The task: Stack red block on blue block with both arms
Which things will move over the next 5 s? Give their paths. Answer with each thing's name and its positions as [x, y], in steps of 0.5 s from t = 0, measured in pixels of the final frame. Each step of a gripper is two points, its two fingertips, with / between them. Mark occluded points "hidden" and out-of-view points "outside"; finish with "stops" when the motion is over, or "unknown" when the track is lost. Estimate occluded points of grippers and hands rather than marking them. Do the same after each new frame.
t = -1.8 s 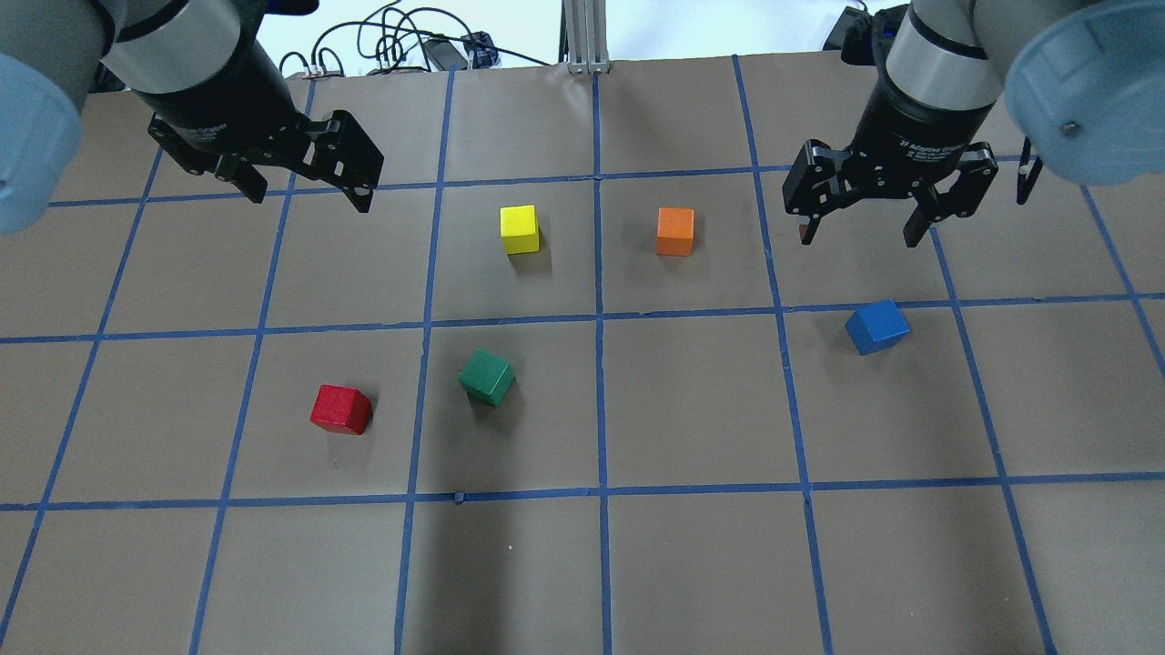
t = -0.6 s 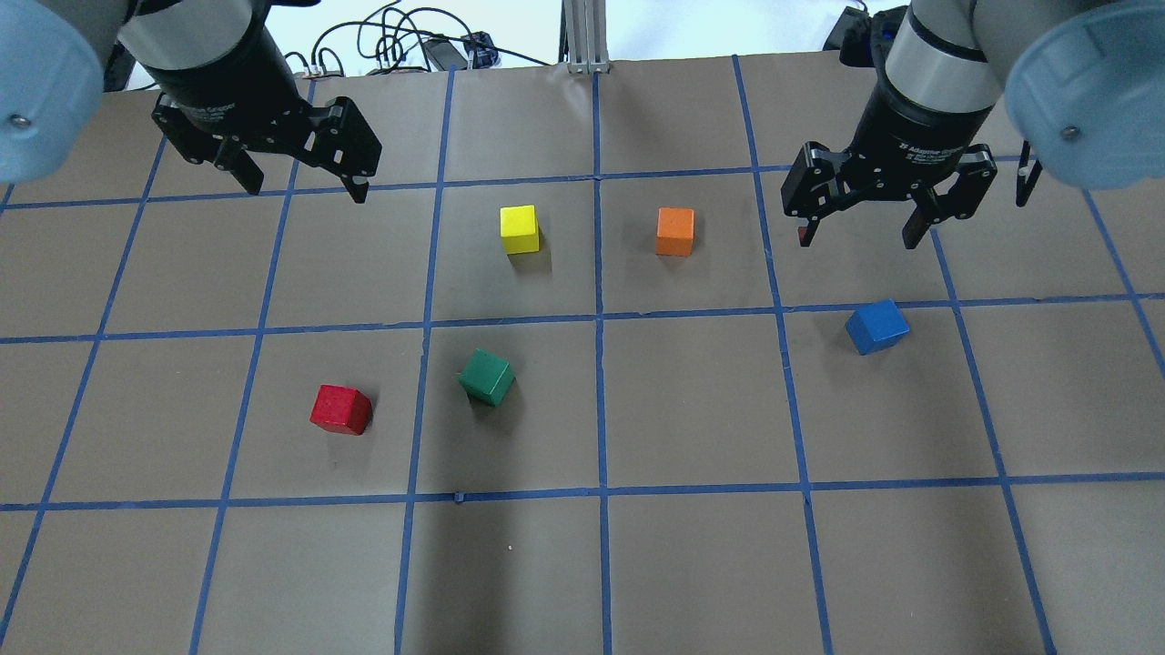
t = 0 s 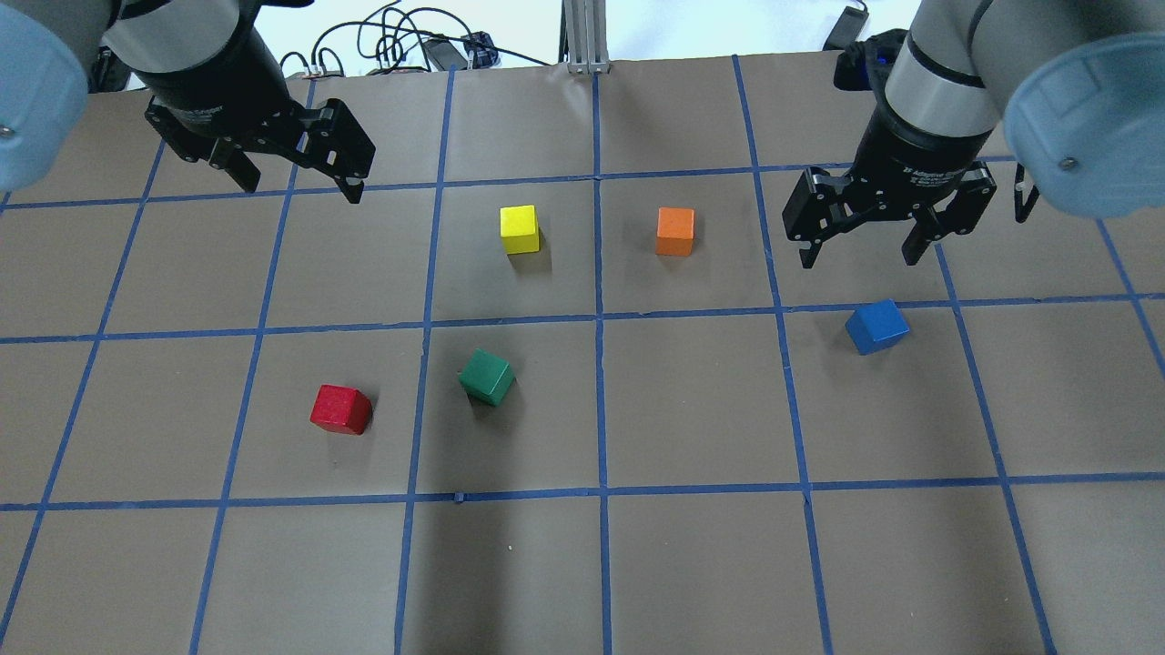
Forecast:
red block: [340, 409] [340, 409] [340, 409] [340, 409] [340, 409] [343, 406] [378, 364] [491, 304] [585, 291] [593, 296] [599, 300]
robot's left gripper: [256, 185]/[352, 192] [246, 199]/[340, 209] [225, 269]/[315, 276] [250, 335]/[322, 345] [285, 391]/[351, 397] [301, 403]/[357, 406] [333, 371]/[370, 373] [470, 282]/[510, 280] [551, 284]/[587, 282] [554, 283]/[600, 281] [463, 205]/[533, 203]
robot's right gripper: [809, 260]/[903, 258] [808, 261]/[903, 260] [808, 261]/[903, 259] [808, 262]/[903, 260] [807, 272]/[901, 270] [805, 268]/[898, 267] [804, 266]/[897, 266] [803, 261]/[895, 260] [804, 249]/[896, 248] [802, 242]/[893, 241] [797, 229]/[885, 229]

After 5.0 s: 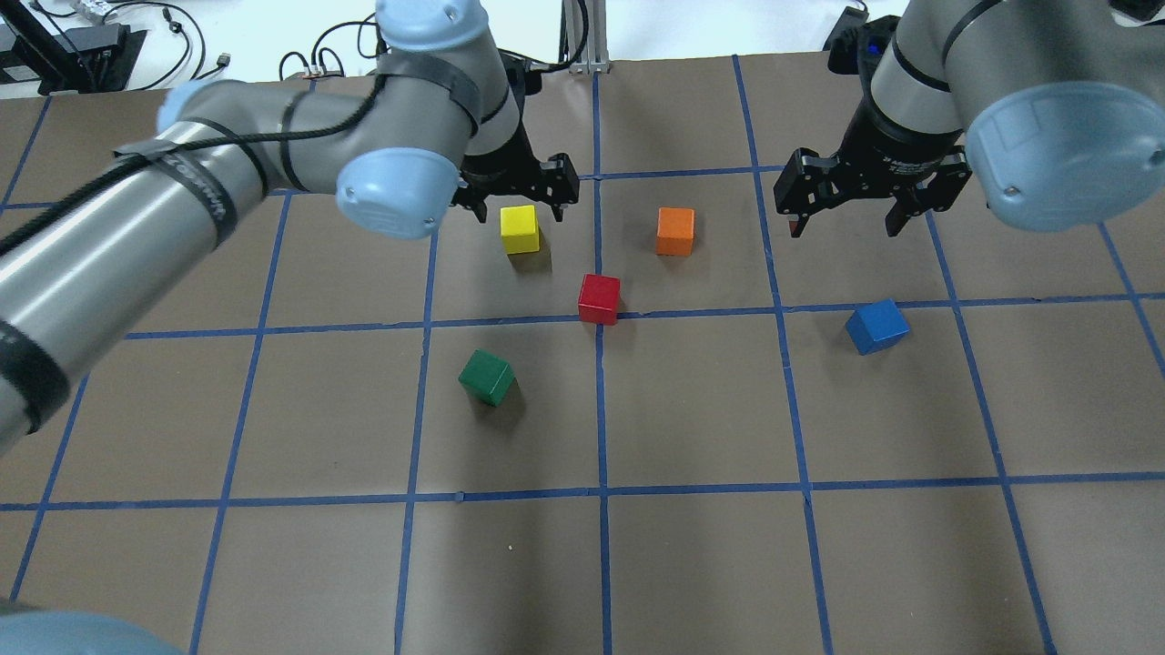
red block: [599, 300] [599, 300] [599, 300] [599, 300] [599, 300] [598, 300] [596, 298] [632, 279] [736, 231] [830, 221] [890, 252]
robot's left gripper: [470, 209]/[539, 207] [291, 177]/[377, 186] [278, 184]/[370, 189] [273, 190]/[367, 195] [271, 190]/[365, 194] [276, 191]/[369, 194] [288, 187]/[380, 188] stops
robot's right gripper: [797, 230]/[886, 229] [775, 228]/[858, 229] [660, 232]/[733, 237] [586, 252]/[654, 259] [569, 276]/[633, 284] [572, 287]/[632, 295] [578, 293]/[614, 300] [596, 259]/[635, 267] [705, 198]/[750, 203] [812, 216]/[859, 215] [880, 254]/[921, 248]

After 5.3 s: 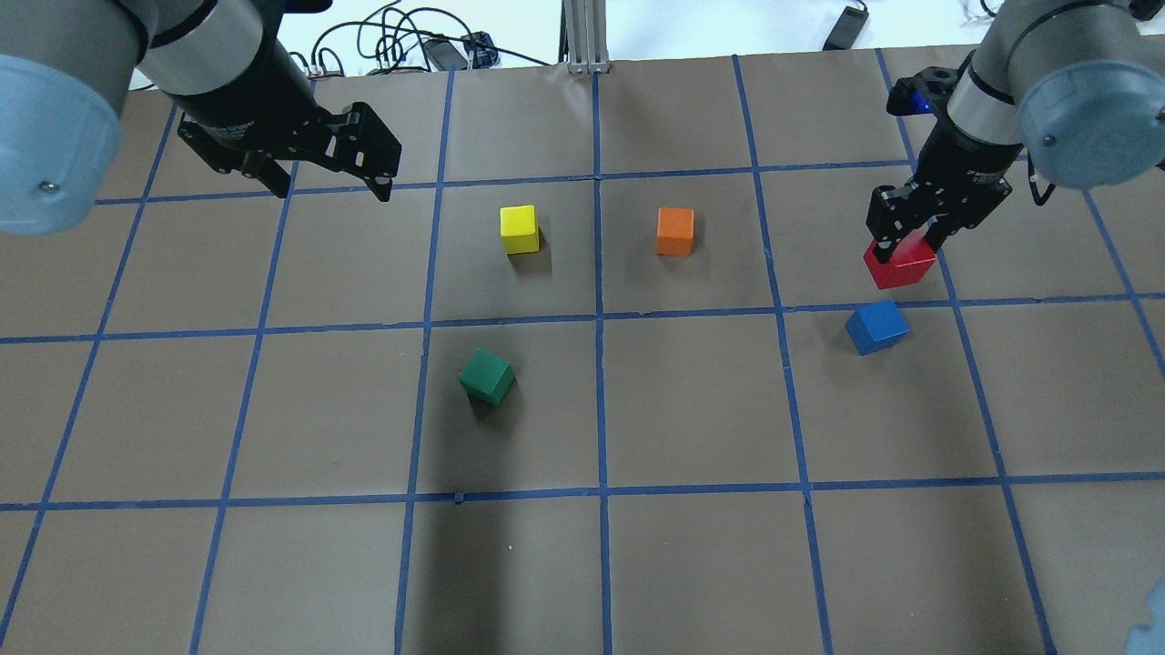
red block: [899, 260] [894, 287] [893, 300] [893, 309] stops
robot's left gripper: [287, 188]/[380, 190] [288, 189]/[381, 190] [289, 189]/[382, 191] [289, 190]/[382, 191] [289, 190]/[381, 191] [288, 190]/[381, 192] [289, 190]/[382, 191] [288, 190]/[381, 191] [289, 190]/[381, 191] [282, 184]/[375, 186] [255, 162]/[352, 163]
robot's right gripper: [885, 267]/[925, 259] [879, 287]/[917, 277] [876, 302]/[913, 293] [879, 309]/[916, 300] [882, 307]/[919, 298] [879, 315]/[916, 307] [878, 314]/[919, 304] [879, 297]/[944, 282] [899, 247]/[973, 238] [854, 223]/[940, 219] [801, 227]/[893, 230]

